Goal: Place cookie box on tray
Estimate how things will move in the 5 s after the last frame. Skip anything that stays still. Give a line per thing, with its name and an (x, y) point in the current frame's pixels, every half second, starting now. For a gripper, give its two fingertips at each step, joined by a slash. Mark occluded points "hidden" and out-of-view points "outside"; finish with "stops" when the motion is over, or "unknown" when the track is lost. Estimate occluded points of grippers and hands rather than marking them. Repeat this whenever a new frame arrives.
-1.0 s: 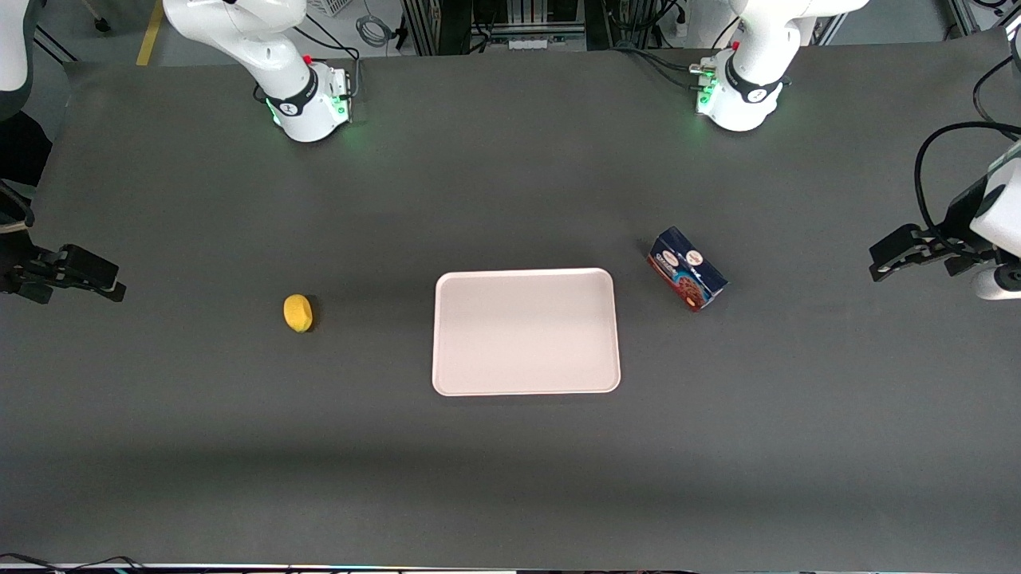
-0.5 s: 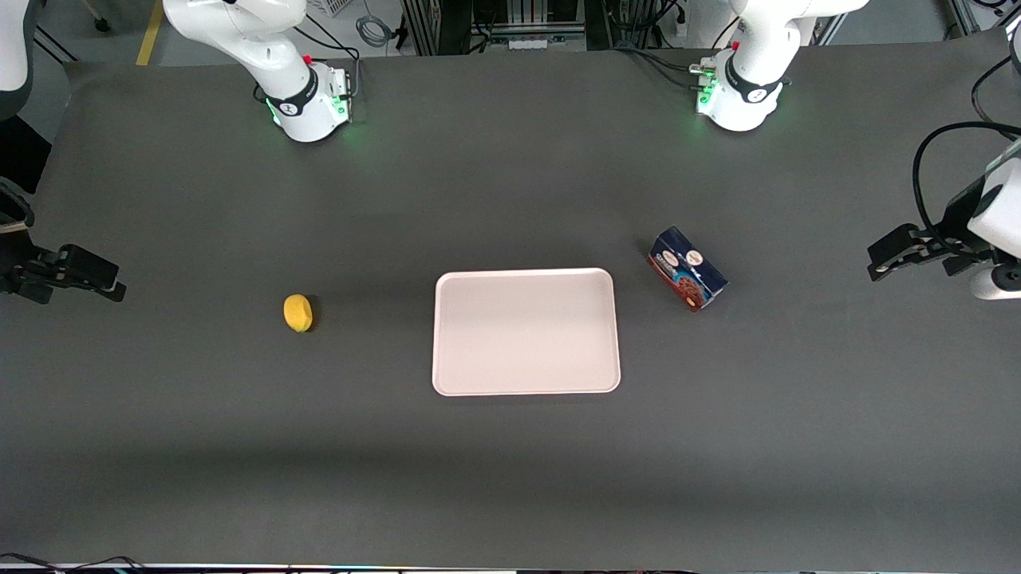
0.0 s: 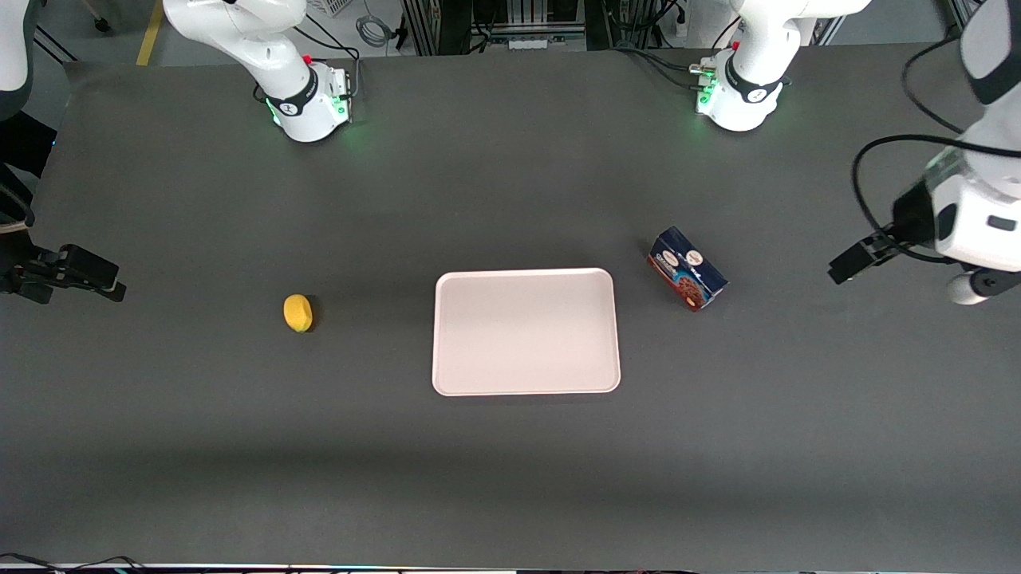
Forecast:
blue cookie box: (688, 268) (688, 268) (688, 268) (688, 268) (688, 268) (688, 268) (688, 268) (686, 270) (685, 272) (684, 278) (682, 290)
right gripper: (951, 282)/(989, 265) (871, 278)/(905, 254) (794, 268)/(822, 246) (758, 264)/(784, 241) (741, 272)/(766, 248) (716, 279)/(740, 258) (698, 282)/(722, 262) (697, 281)/(714, 267) (696, 282)/(712, 269) (698, 290)/(714, 277) (699, 301)/(718, 289)

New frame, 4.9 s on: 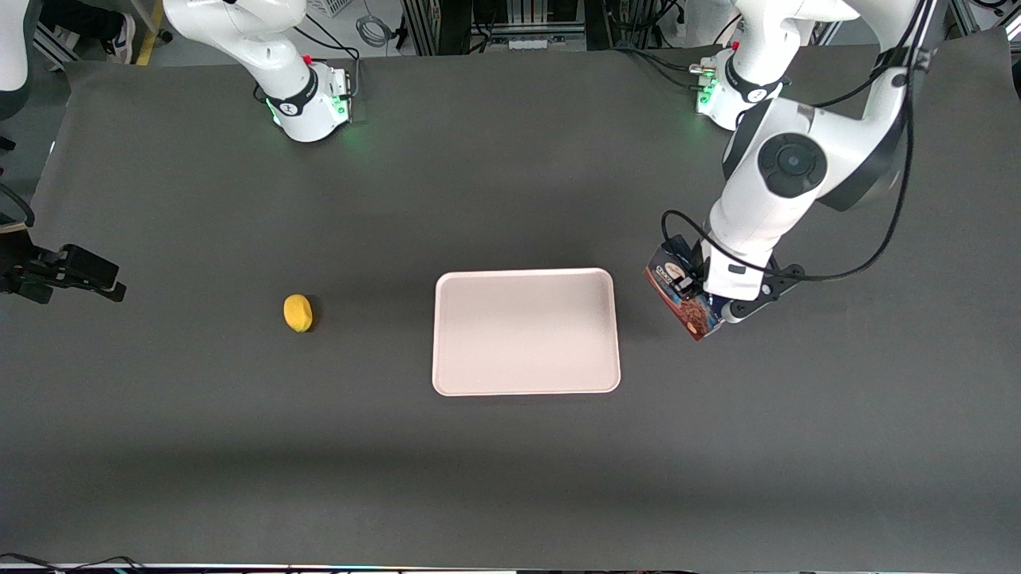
blue cookie box: (686, 289) (667, 295) (601, 316) (590, 323) (585, 325) stops
right gripper: (705, 300)/(723, 287) (676, 306)/(697, 298) (592, 320)/(614, 319) (580, 330)/(602, 328) (575, 334)/(596, 333) (573, 335)/(594, 333) (566, 335)/(601, 333) (568, 340)/(605, 338) (632, 340)/(672, 338) (814, 341)/(858, 335) (925, 303)/(970, 298)

